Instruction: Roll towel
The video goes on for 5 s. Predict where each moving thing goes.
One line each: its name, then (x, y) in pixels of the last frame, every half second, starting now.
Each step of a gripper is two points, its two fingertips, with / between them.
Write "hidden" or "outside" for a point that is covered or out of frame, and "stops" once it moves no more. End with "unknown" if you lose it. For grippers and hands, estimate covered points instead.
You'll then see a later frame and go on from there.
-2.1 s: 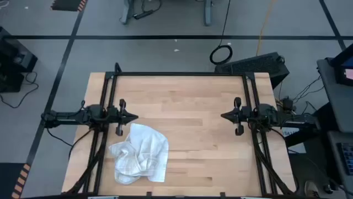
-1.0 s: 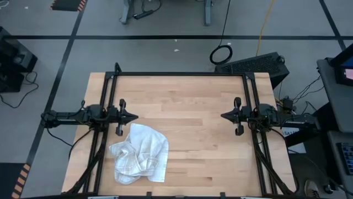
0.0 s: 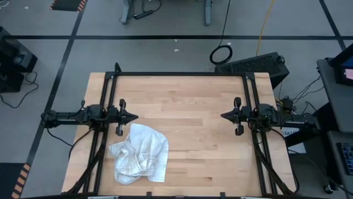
robot's left gripper: (138, 117)/(138, 118) (138, 117)/(138, 118) (138, 117)/(138, 118) (138, 117)/(138, 118) (138, 117)/(138, 118) (138, 117)/(138, 118) (138, 116)/(138, 117) (132, 110)/(132, 111) (128, 102)/(128, 103) (137, 121)/(137, 122) (144, 134)/(143, 135)
robot's right gripper: (221, 115)/(221, 115) (221, 115)/(221, 115) (221, 115)/(221, 115) (221, 114)/(221, 114) (222, 110)/(222, 110) (227, 100)/(227, 100) (223, 93)/(223, 93) (211, 108)/(211, 108) (196, 123)/(196, 123) (185, 140)/(184, 140) (172, 154)/(172, 149)

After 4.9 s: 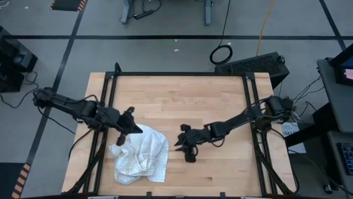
white towel: (140, 154) (140, 154) (141, 154) (151, 153) (154, 152) (155, 153) (155, 152) (157, 150) (158, 149) stops
robot's left gripper: (143, 132)/(143, 133) (145, 137)/(145, 137) (147, 137)/(146, 137) (154, 142)/(154, 143) (167, 149)/(166, 151) (168, 136)/(168, 142) (165, 134)/(165, 135) (161, 128)/(161, 129) (161, 128)/(161, 130) (154, 142)/(154, 147) (143, 150)/(143, 155)
robot's right gripper: (175, 150)/(174, 146) (165, 165)/(163, 158) (167, 160)/(167, 158) (179, 149)/(179, 149) (181, 141)/(181, 141) (185, 146)/(185, 146) (186, 149)/(186, 146) (195, 154)/(195, 149) (197, 149)/(198, 144) (197, 148)/(197, 148) (196, 149)/(196, 149)

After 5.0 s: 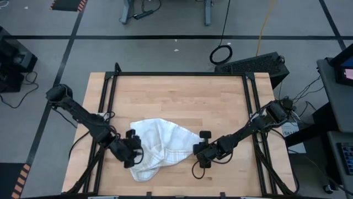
robot's left gripper: (143, 150)/(143, 155) (153, 145)/(152, 151) (157, 156)/(156, 160) (158, 154)/(158, 154) (159, 155)/(159, 156) (155, 158)/(155, 158) (145, 149)/(145, 150) (141, 149)/(142, 152) (144, 150)/(144, 150) (152, 148)/(152, 148) (158, 149)/(158, 149)
robot's right gripper: (196, 149)/(196, 149) (195, 150)/(195, 150) (195, 150)/(195, 150) (195, 158)/(195, 157) (196, 164)/(196, 159) (175, 162)/(175, 156) (159, 167)/(158, 162) (161, 170)/(161, 166) (173, 166)/(172, 161) (187, 159)/(187, 155) (160, 160)/(161, 155)

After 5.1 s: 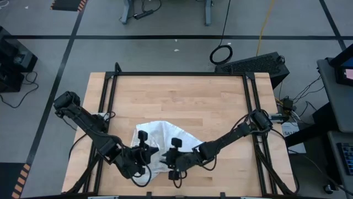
white towel: (161, 150) (164, 152) (164, 152) (165, 151) (167, 151) (173, 150) (173, 150) (174, 147) stops
robot's left gripper: (159, 149)/(159, 149) (155, 156)/(155, 156) (154, 153)/(154, 153) (160, 151)/(160, 151) (173, 149)/(173, 149) (180, 147)/(180, 147) (174, 145)/(174, 145) (175, 135)/(175, 135) (175, 152)/(175, 152) (177, 143)/(177, 143) (178, 143)/(178, 143)
robot's right gripper: (160, 161)/(161, 157) (179, 174)/(178, 169) (183, 170)/(182, 166) (177, 168)/(177, 164) (191, 171)/(191, 167) (200, 154)/(200, 150) (200, 158)/(201, 152) (196, 157)/(196, 154) (197, 155)/(197, 152) (185, 161)/(186, 148) (184, 150)/(186, 144)

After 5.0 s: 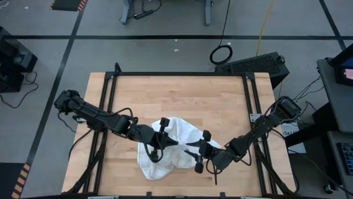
white towel: (174, 147) (174, 147) (174, 147) (180, 149) (180, 149) (180, 148) (180, 146) (179, 137) (179, 128) (180, 130) (181, 132)
robot's left gripper: (178, 143)/(178, 143) (171, 139)/(170, 148) (163, 138)/(164, 148) (163, 130)/(164, 139) (153, 132)/(154, 136) (160, 131)/(161, 138) (156, 117)/(156, 117) (149, 100)/(150, 103) (169, 116)/(170, 124) (152, 123)/(154, 130) (166, 136)/(167, 143)
robot's right gripper: (184, 150)/(186, 144) (188, 156)/(188, 156) (197, 164)/(197, 164) (209, 165)/(209, 164) (210, 157)/(210, 156) (210, 154)/(210, 154) (209, 155)/(209, 155) (206, 159)/(206, 159) (203, 161)/(203, 161) (210, 166)/(210, 165) (212, 173)/(211, 166)

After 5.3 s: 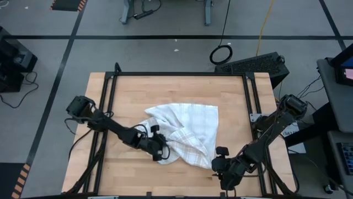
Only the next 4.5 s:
white towel: (182, 134) (180, 134) (178, 135) (176, 135) (176, 135) (177, 137) (177, 137) (177, 138) (178, 139) (178, 143)
robot's left gripper: (168, 142)/(168, 144) (162, 135)/(162, 136) (158, 139)/(159, 143) (164, 133)/(166, 141) (166, 136)/(166, 138) (168, 143)/(168, 143) (178, 142)/(178, 145) (192, 146)/(195, 153) (187, 143)/(191, 149) (171, 136)/(174, 140)
robot's right gripper: (213, 176)/(212, 169) (200, 159)/(201, 153) (193, 149)/(195, 143) (188, 147)/(190, 142) (187, 148)/(188, 143) (190, 146)/(191, 141) (190, 148)/(191, 143) (185, 138)/(187, 134) (191, 143)/(192, 139) (189, 149)/(190, 144)

